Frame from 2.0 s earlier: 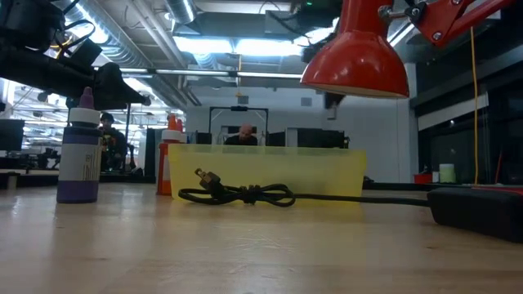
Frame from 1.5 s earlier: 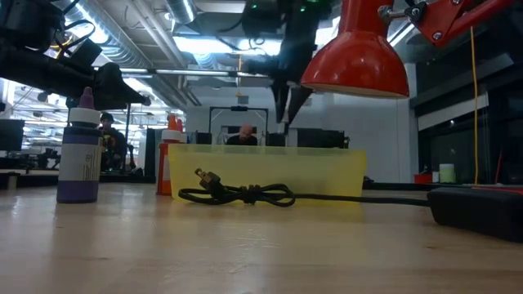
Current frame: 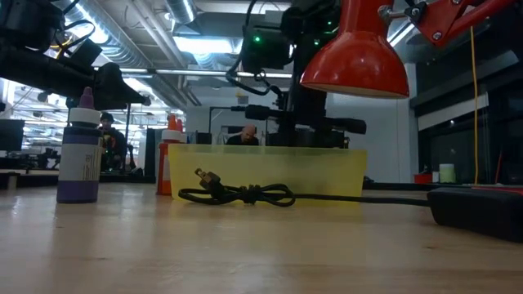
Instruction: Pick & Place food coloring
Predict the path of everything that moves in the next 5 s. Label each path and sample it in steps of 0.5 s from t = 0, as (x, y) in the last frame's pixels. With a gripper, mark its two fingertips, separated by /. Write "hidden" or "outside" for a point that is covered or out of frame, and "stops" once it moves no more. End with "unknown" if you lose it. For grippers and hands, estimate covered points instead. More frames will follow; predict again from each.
robot's right gripper: (290, 180)/(298, 181) (294, 188)/(304, 189) (294, 181)/(315, 183) (289, 127)/(303, 131) (318, 126)/(332, 128) (329, 166)/(343, 165) (330, 191)/(343, 189) (332, 191)/(340, 190) (338, 183)/(342, 182) (319, 137)/(324, 137) (291, 129)/(297, 130)

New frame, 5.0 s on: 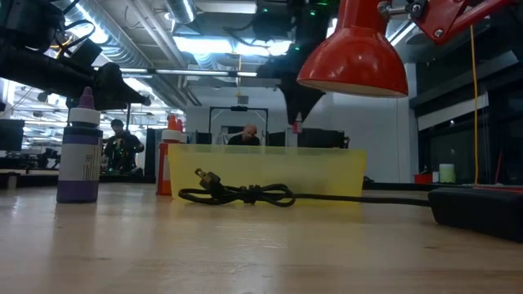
robot's right gripper: (291, 129)/(297, 130) (269, 150)/(277, 151) (283, 176)/(291, 176) (297, 188)/(305, 188) (296, 192)/(309, 192) (281, 156)/(296, 157) (288, 126)/(301, 127) (312, 149)/(326, 148) (311, 172)/(325, 171) (312, 185)/(323, 183) (315, 182)/(318, 182)

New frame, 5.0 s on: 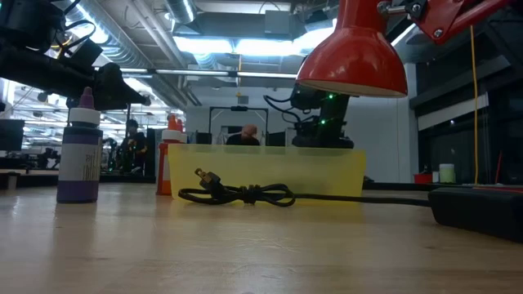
robot's right gripper: (315, 182)/(318, 182) (307, 151)/(309, 151) (279, 115)/(283, 116) (259, 142)/(265, 143) (271, 164)/(277, 164) (279, 176)/(285, 176) (285, 183)/(293, 184) (277, 170)/(290, 172) (272, 135)/(282, 136) (277, 132)/(285, 132) (268, 155)/(280, 155)

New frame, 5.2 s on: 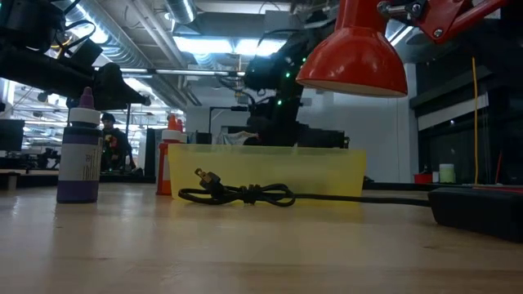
robot's right gripper: (266, 166)/(279, 166) (273, 182)/(286, 181) (281, 183)/(289, 182) (288, 183)/(292, 182) (274, 150)/(278, 149) (254, 119)/(259, 119) (253, 135)/(259, 135) (254, 169)/(259, 168) (247, 175)/(256, 174) (226, 133)/(235, 135) (243, 103)/(260, 109)

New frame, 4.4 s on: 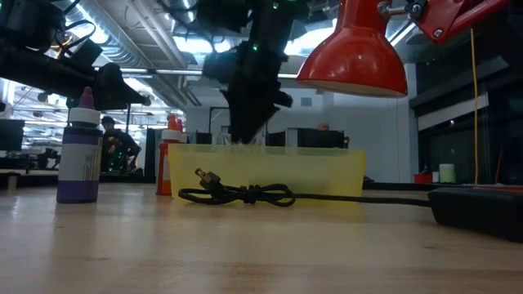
robot's right gripper: (233, 146)/(243, 147) (234, 112)/(249, 117) (288, 82)/(305, 88) (336, 91)/(352, 96) (370, 113)/(389, 118) (384, 113)/(403, 121) (391, 138)/(409, 145) (392, 136)/(407, 144) (396, 107)/(410, 119) (398, 102)/(411, 115) (398, 102)/(411, 115)

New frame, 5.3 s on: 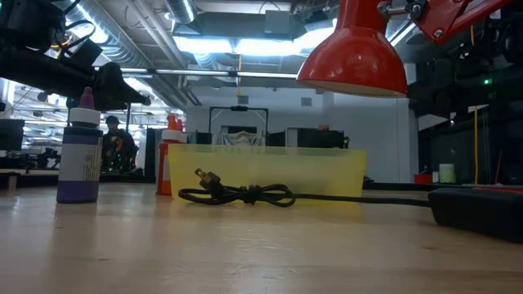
blue food coloring bottle: hidden hidden hidden hidden hidden hidden hidden hidden hidden (191, 140) (198, 114)
robot's left gripper: (129, 107)/(146, 101) (130, 100)/(147, 83) (122, 65)/(143, 52) (146, 61)/(173, 57) (171, 88)/(198, 89) (175, 131)/(202, 134) (176, 149)/(202, 154) (178, 153)/(196, 156) (182, 152)/(191, 154) (190, 131)/(198, 131) (201, 102)/(207, 101)

